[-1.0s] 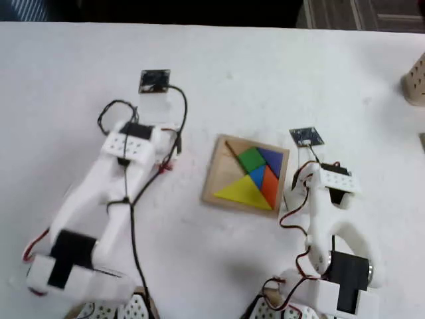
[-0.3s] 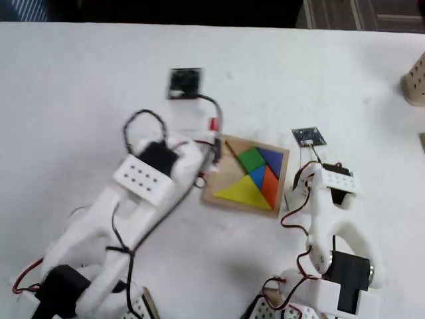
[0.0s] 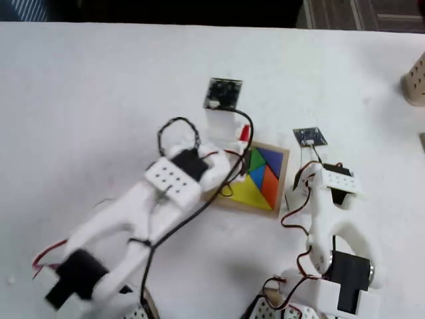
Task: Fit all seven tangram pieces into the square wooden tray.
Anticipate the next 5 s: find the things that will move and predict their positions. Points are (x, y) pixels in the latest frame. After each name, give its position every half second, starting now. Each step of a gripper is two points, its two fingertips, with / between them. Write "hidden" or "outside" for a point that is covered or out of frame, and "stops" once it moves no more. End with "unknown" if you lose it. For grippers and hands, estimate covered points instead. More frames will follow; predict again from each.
red triangle tangram piece: (234, 154) (228, 160) (224, 165) (222, 167) (222, 167) (222, 167) (222, 167) (224, 167) (230, 169) (235, 170) (245, 172)
square wooden tangram tray: (246, 175) (246, 175) (246, 175) (246, 175) (246, 175) (246, 175) (246, 175) (248, 176) (253, 177) (257, 177) (264, 179)
left gripper: (224, 152)/(240, 157) (219, 157)/(243, 162) (207, 155)/(237, 159) (189, 152)/(220, 155) (162, 151)/(184, 155) (124, 140)/(137, 139) (109, 138)/(121, 135) stops
right gripper: (308, 181)/(297, 183) (308, 181)/(297, 183) (308, 181)/(297, 183) (308, 181)/(297, 183) (308, 181)/(297, 183) (307, 180)/(296, 182) (289, 171)/(278, 174) (259, 162)/(248, 165) (244, 163)/(234, 167) (230, 163)/(220, 169) (241, 164)/(230, 170)

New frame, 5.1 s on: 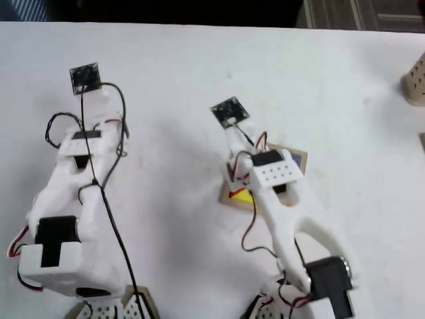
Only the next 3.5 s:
red triangle tangram piece: (246, 172) (246, 172) (246, 172) (242, 171) (218, 162) (213, 161) stops
square wooden tangram tray: (264, 179) (264, 179) (264, 179) (259, 178) (235, 172) (230, 171) stops
left gripper: (110, 136)/(122, 133) (110, 136)/(122, 133) (101, 151)/(113, 149) (80, 174)/(92, 171) (89, 185)/(102, 185) (93, 196)/(106, 197) (96, 207)/(108, 208) (98, 218)/(111, 219)
right gripper: (243, 165)/(232, 171) (305, 161)/(292, 161) (321, 168)/(309, 166) (310, 171)/(298, 171) (284, 164)/(273, 166) (280, 180)/(269, 184) (282, 203)/(271, 206) (284, 225)/(272, 229)

